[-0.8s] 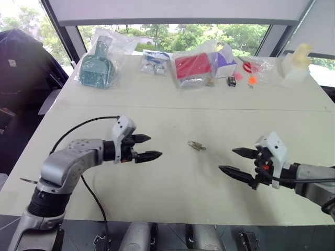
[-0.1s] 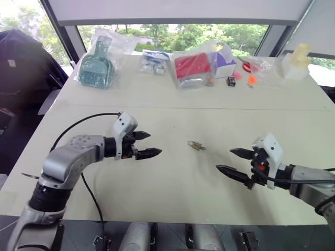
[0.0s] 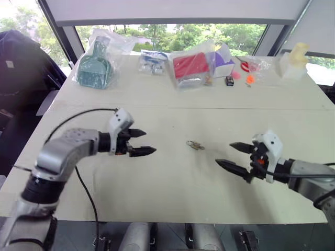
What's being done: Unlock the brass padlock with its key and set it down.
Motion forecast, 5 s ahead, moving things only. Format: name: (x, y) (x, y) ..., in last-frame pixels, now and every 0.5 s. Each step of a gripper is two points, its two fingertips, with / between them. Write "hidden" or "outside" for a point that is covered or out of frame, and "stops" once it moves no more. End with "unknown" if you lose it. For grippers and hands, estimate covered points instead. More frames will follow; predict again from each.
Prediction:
brass padlock: (193, 145) (196, 145) (199, 145) (197, 147) (192, 132) (193, 119) (195, 120) (197, 124) (199, 119) (200, 107) (199, 102)
small silver key: (201, 148) (204, 148) (207, 149) (204, 151) (199, 135) (201, 120) (203, 120) (205, 124) (208, 120) (208, 108) (207, 102)
left gripper: (147, 133)/(157, 150) (174, 136)/(175, 153) (202, 139)/(194, 157) (200, 145)/(198, 154) (196, 131)/(193, 137) (198, 117)/(196, 124) (201, 117)/(199, 124) (203, 120)/(201, 128) (205, 115)/(203, 124) (205, 102)/(203, 112) (204, 96)/(202, 107)
right gripper: (229, 144)/(215, 160) (231, 147)/(214, 159) (232, 150)/(213, 158) (236, 151)/(214, 157) (221, 137)/(203, 142) (212, 128)/(196, 132) (212, 124)/(198, 126) (210, 122)/(203, 123) (208, 118)/(206, 119) (208, 108)/(206, 108) (209, 103)/(206, 102)

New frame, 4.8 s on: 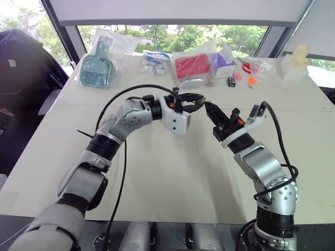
brass padlock: (199, 102) (200, 102) (202, 102) (203, 98) (205, 105) (206, 106) (207, 106) (209, 105) (206, 106) (202, 110) (202, 117)
small silver key: (207, 102) (208, 102) (210, 103) (211, 99) (214, 105) (215, 108) (216, 109) (219, 109) (217, 111) (213, 115) (213, 122)
left gripper: (204, 96)/(201, 107) (205, 96)/(202, 107) (206, 96)/(204, 107) (208, 92)/(204, 103) (210, 98)/(205, 110) (210, 101)/(205, 113) (203, 97)/(204, 112) (194, 91)/(203, 108) (191, 88)/(204, 107) (191, 88)/(203, 107) (184, 99)/(195, 116)
right gripper: (207, 102)/(205, 102) (213, 104)/(207, 103) (220, 106)/(210, 104) (217, 111)/(205, 111) (213, 106)/(200, 107) (210, 105)/(201, 107) (212, 107)/(202, 108) (214, 107)/(204, 108) (211, 109)/(202, 110) (206, 113)/(197, 115) (206, 120)/(198, 122)

